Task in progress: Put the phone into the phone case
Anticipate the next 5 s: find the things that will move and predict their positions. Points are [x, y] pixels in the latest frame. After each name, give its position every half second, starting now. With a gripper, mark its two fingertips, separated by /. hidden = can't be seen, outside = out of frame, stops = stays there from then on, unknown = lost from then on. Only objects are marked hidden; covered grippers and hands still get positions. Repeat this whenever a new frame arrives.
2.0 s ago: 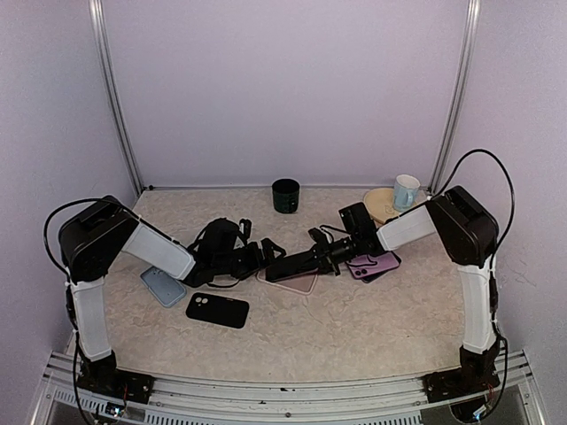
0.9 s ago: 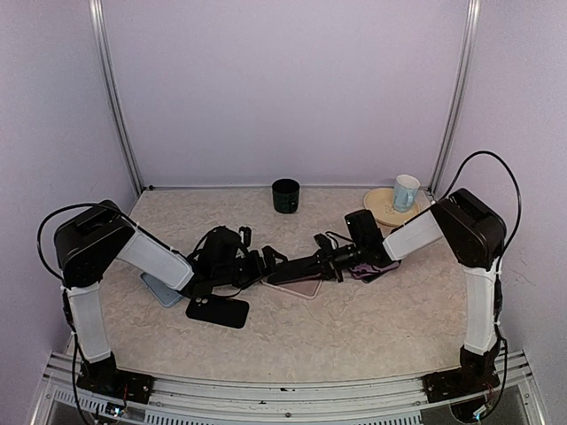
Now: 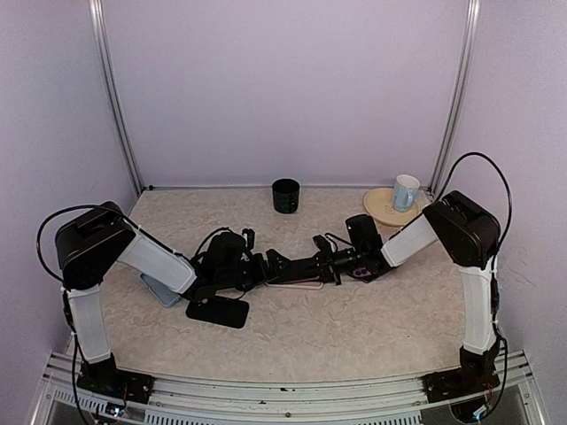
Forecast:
pale pink phone case: [295, 278] [294, 279] [293, 280] [293, 282] [293, 281] [294, 277] [294, 275] [295, 273] [296, 269] stops
robot's left gripper: [266, 276]/[290, 264] [266, 276]/[290, 264] [265, 278]/[288, 265] [265, 279]/[287, 266] [262, 280]/[285, 266] [271, 276]/[289, 264] [280, 275]/[291, 265] [284, 272]/[289, 268] [287, 267]/[290, 264] [288, 267]/[290, 265] [284, 266]/[285, 264]
robot's right gripper: [297, 275]/[298, 276] [298, 276]/[298, 277] [297, 276]/[298, 277] [298, 279]/[299, 280] [297, 278]/[298, 279] [298, 274]/[298, 275] [299, 274]/[299, 274] [300, 272]/[300, 273] [303, 268]/[303, 269] [304, 267]/[304, 271] [316, 257]/[318, 262]

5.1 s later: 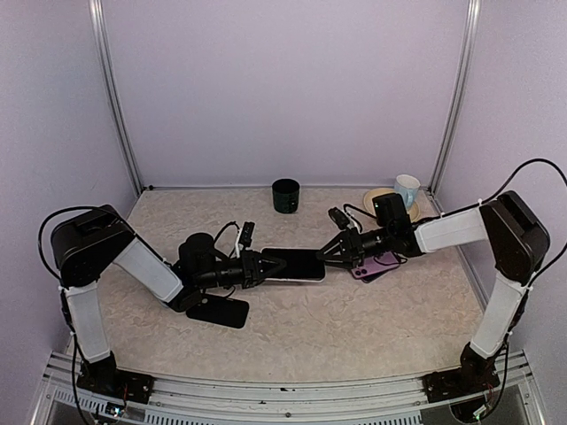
black-screened phone: [293, 265] [292, 262] [294, 264] [297, 268] [297, 268] [296, 267] [295, 265] [291, 258] stops
pale pink phone case: [293, 267] [292, 263] [294, 265] [297, 268] [297, 268] [296, 267] [295, 265] [291, 258] stops
robot's left gripper: [283, 265]/[284, 263] [282, 260]/[283, 259] [285, 265]/[285, 264] [288, 269]/[287, 268] [289, 267]/[289, 266] [289, 267]/[288, 267] [288, 265]/[288, 265] [281, 256]/[281, 256] stops
robot's right gripper: [318, 255]/[320, 261] [332, 248]/[334, 252] [334, 250]/[334, 254] [331, 253]/[330, 255] [329, 261]/[328, 262] [329, 261]/[328, 262] [328, 258]/[327, 261] [327, 263]/[325, 266] [320, 268]/[320, 269] [319, 270]/[319, 270] [321, 262]/[322, 260]

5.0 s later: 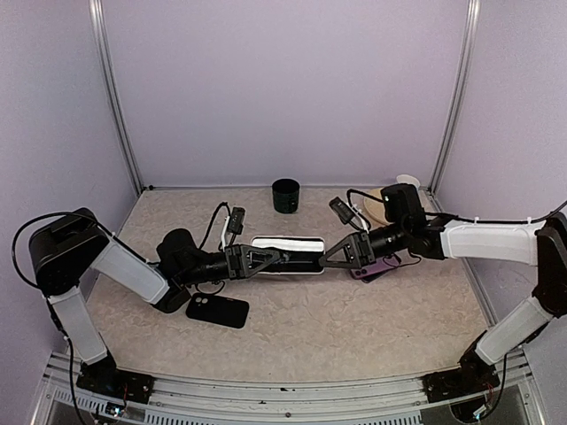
black-screened phone: [287, 255] [288, 258] [290, 261] [289, 265] [289, 266] [289, 266] [289, 267] [289, 264] [289, 259] [277, 243] [273, 235]
pale pink phone case: [287, 255] [288, 258] [290, 262] [289, 266] [289, 267] [289, 267] [289, 267] [289, 264] [289, 259] [277, 244] [273, 236]
robot's left gripper: [278, 255]/[279, 255] [280, 261]/[280, 261] [282, 261]/[282, 260] [281, 265]/[282, 264] [280, 266]/[281, 265] [281, 267]/[282, 266] [281, 266]/[282, 266] [281, 264]/[283, 261] [256, 239]/[258, 233] [223, 233]/[232, 225] [206, 239]/[219, 229]
robot's right gripper: [320, 263]/[320, 262] [330, 258]/[339, 235] [318, 276]/[331, 239] [299, 291]/[308, 249] [289, 291]/[296, 249] [287, 287]/[294, 247] [286, 285]/[292, 252] [285, 283]/[292, 251] [286, 277]/[296, 246] [273, 254]/[288, 228] [264, 247]/[283, 227]

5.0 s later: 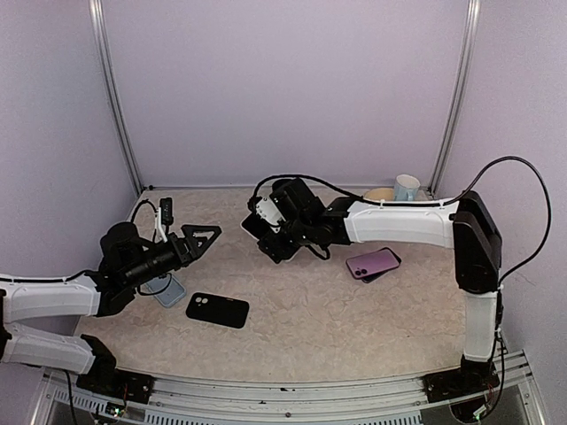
black-screened phone: [271, 236] [305, 228] [324, 228] [338, 230] stops
pale pink phone case: [271, 236] [305, 228] [324, 229] [338, 231] stops
robot's left gripper: [206, 239]/[219, 229] [204, 241]/[217, 230] [205, 246]/[218, 235] [205, 247]/[217, 236] [205, 247]/[218, 236] [205, 247]/[217, 236] [204, 247]/[217, 235] [208, 248]/[222, 237] [264, 247]/[283, 241] [314, 259]/[332, 251] [328, 262]/[346, 253]
robot's right gripper: [264, 247]/[283, 227] [295, 235]/[316, 223] [312, 231]/[335, 225] [327, 232]/[350, 230] [328, 231]/[351, 230] [326, 231]/[352, 230] [324, 231]/[354, 230] [331, 214]/[363, 212] [362, 239]/[392, 239] [385, 237]/[413, 243] [380, 240]/[405, 247]

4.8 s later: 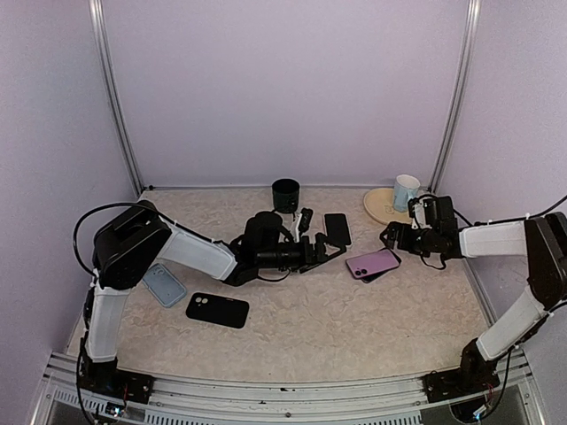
purple phone: [372, 264] [372, 264] [367, 267] [357, 273] [348, 277] [344, 279] [342, 280] [342, 281] [342, 279] stops
dark phone with purple rim: [377, 265] [377, 265] [372, 268] [361, 275] [352, 280] [347, 281] [346, 282] stops
robot's left gripper: [327, 259]/[345, 250] [326, 265]/[345, 255] [307, 275]/[328, 264] [309, 281]/[329, 269] [313, 283]/[332, 270] [315, 287]/[331, 271] [317, 289]/[328, 273] [318, 291]/[324, 280] [319, 288]/[322, 282] [321, 284]/[322, 282] [319, 281]/[320, 279]
robot's right gripper: [382, 236]/[408, 243] [378, 244]/[401, 252] [371, 247]/[389, 254] [358, 256]/[376, 261] [353, 261]/[373, 266] [349, 264]/[369, 268] [348, 265]/[367, 269] [348, 266]/[367, 269] [347, 266]/[367, 269] [346, 267]/[366, 270] [351, 259]/[373, 255]

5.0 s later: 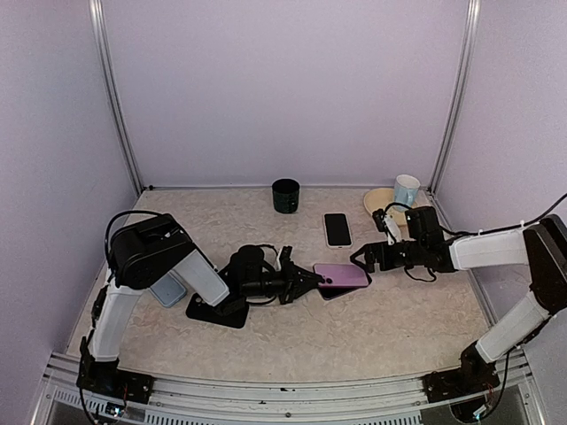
purple phone: [341, 275] [339, 270] [339, 270] [338, 271] [338, 272] [337, 274] [336, 272] [333, 263] [330, 263] [325, 274] [316, 289]
robot's left gripper: [319, 281]/[320, 279] [320, 273]/[320, 271] [319, 274]/[320, 272] [317, 277]/[318, 275] [317, 278]/[318, 276] [317, 279]/[317, 277] [315, 277]/[316, 275] [297, 265]/[304, 251] [265, 236]/[284, 240] [251, 232]/[271, 268] [265, 250]/[271, 301]
robot's right gripper: [351, 259]/[373, 255] [343, 266]/[363, 247] [337, 277]/[349, 248] [338, 291]/[341, 259] [335, 289]/[334, 256] [333, 290]/[331, 265] [332, 287]/[330, 264] [331, 277]/[329, 253] [325, 277]/[323, 251] [321, 288]/[316, 263] [315, 308]/[307, 284]

